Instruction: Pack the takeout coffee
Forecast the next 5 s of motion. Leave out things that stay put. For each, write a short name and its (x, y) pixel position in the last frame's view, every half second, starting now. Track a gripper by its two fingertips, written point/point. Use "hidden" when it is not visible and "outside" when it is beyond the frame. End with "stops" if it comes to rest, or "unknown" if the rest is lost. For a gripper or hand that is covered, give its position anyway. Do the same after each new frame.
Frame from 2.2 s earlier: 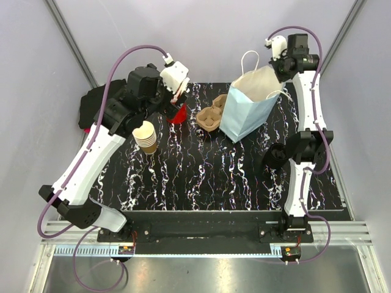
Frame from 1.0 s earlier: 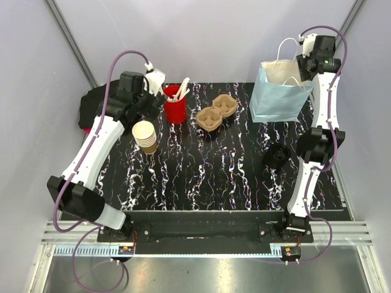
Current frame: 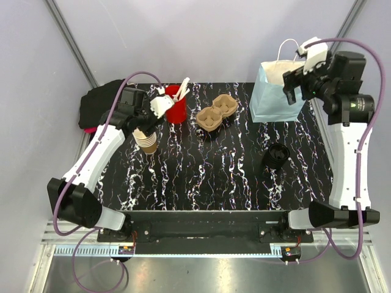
brown paper cup: (145, 133) (145, 133) (145, 133) (145, 133) (145, 132) (145, 128) (143, 120) hidden hidden hidden (212, 156)
robot's left gripper: (147, 117)/(155, 128) (147, 124)/(153, 133) (148, 132)/(151, 136) (149, 137)/(149, 137) (149, 135)/(149, 135) (146, 126)/(146, 126) (149, 115)/(149, 115) (175, 127)/(175, 127) (203, 146)/(203, 146) (214, 155)/(214, 155) (214, 160)/(214, 160)
robot's right gripper: (286, 89)/(310, 76) (275, 107)/(296, 95) (274, 108)/(294, 95) (273, 108)/(294, 96) (273, 107)/(293, 95) (269, 107)/(289, 94) (269, 107)/(289, 94) (272, 115)/(292, 101) (273, 152)/(289, 137) (274, 170)/(287, 156) (274, 167)/(286, 155)

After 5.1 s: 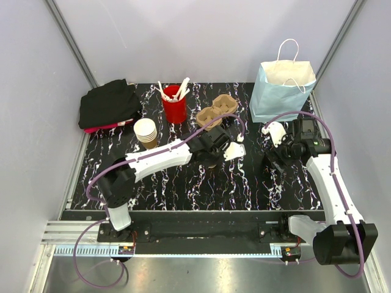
black plastic lid: (279, 153) (279, 153) (279, 153) (279, 153) (279, 149) (274, 139) (261, 130) (252, 137) (247, 141) (244, 144) (240, 144)
robot's left gripper: (213, 160)/(213, 161) (213, 157)/(215, 163) (212, 140)/(218, 158) (202, 132)/(209, 150) (201, 132)/(209, 151) (202, 124)/(206, 144) (206, 121)/(202, 143) (230, 122)/(225, 145) (241, 126)/(234, 147) (244, 135)/(240, 144) (240, 144)/(238, 147)
robot's right gripper: (274, 166)/(285, 154) (272, 166)/(282, 156) (270, 162)/(276, 156) (272, 159)/(273, 157) (274, 153)/(275, 153) (268, 140)/(269, 140) (256, 137)/(256, 137) (251, 146)/(251, 145) (245, 151)/(246, 150) stops

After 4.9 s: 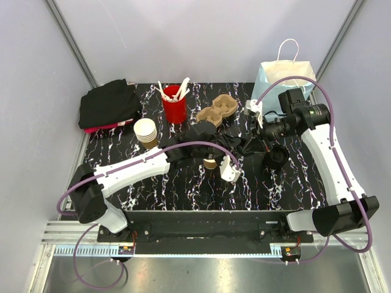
black plastic lid: (243, 145) (225, 136) (212, 132) (216, 129) (219, 135) (219, 139) (219, 138) (216, 139) (214, 149) stops
robot's left gripper: (240, 144)/(238, 147) (230, 135)/(230, 139) (205, 135)/(206, 138) (215, 130)/(216, 132) (214, 136)/(216, 138) (215, 139)/(217, 140) (215, 139)/(217, 140) (215, 138)/(219, 141) (211, 132)/(216, 137) (201, 128)/(206, 133) (195, 124)/(200, 130)
robot's right gripper: (243, 150)/(243, 149) (250, 134)/(259, 115) (246, 120)/(259, 103) (231, 123)/(239, 111) (228, 133)/(232, 125) (225, 133)/(228, 127) (226, 135)/(229, 129) (226, 132)/(227, 132) (228, 132)/(228, 131) (221, 142)/(227, 136) (220, 147)/(225, 143)

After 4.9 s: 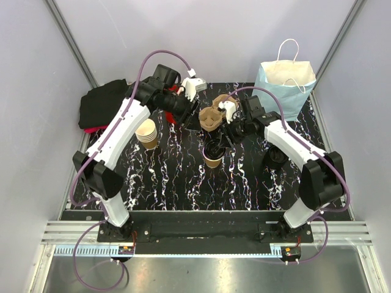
robot's right gripper: (220, 146)/(225, 141) (220, 148)/(223, 145) (221, 145)/(221, 145) (218, 143)/(223, 139) (216, 146)/(222, 141) (217, 152)/(222, 148) (218, 152)/(220, 151) (219, 145)/(221, 144) (218, 147)/(221, 144) (218, 150)/(222, 146) (219, 151)/(221, 149)

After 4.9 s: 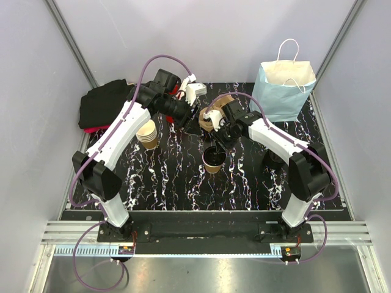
black plastic lid: (214, 156) (214, 156) (213, 144) (208, 139) (209, 133) (209, 130) (210, 130) (210, 130) hidden hidden (197, 145)
robot's left gripper: (196, 128)/(201, 134) (196, 128)/(201, 134) (194, 120)/(199, 129) (186, 106)/(187, 130) (194, 118)/(188, 143) (197, 127)/(191, 147) (200, 131)/(197, 143) (202, 138)/(200, 144) (202, 140)/(201, 144) (200, 131)/(201, 135) (206, 127)/(208, 129)
robot's right gripper: (218, 152)/(221, 149) (220, 150)/(221, 149) (218, 138)/(219, 137) (213, 133)/(214, 132) (204, 129)/(204, 128) (202, 131)/(202, 130) (202, 132)/(202, 132) (202, 131)/(202, 131) (203, 130)/(209, 126) (238, 122)/(250, 107) (229, 147)/(233, 124)

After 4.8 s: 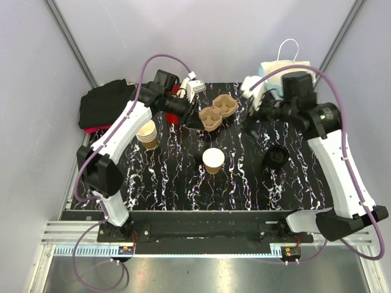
black plastic lid: (200, 156) (195, 139) (195, 139) (195, 139) (195, 139) (195, 136) (197, 122) (199, 108) (204, 108) (209, 119) (206, 123)
robot's left gripper: (204, 127)/(205, 129) (199, 124)/(204, 129) (186, 137)/(192, 148) (191, 142)/(196, 154) (195, 138)/(200, 149) (198, 144)/(199, 147) (197, 146)/(197, 147) (189, 107)/(190, 107) (200, 111)/(200, 111) (206, 120)/(206, 120) (205, 121)/(204, 122)
robot's right gripper: (238, 128)/(248, 106) (232, 145)/(238, 122) (235, 135)/(246, 113) (238, 130)/(250, 109) (239, 130)/(250, 109) (238, 131)/(249, 110) (237, 128)/(249, 108) (234, 117)/(246, 93) (224, 111)/(231, 84) (214, 123)/(212, 97) (212, 123)/(210, 115)

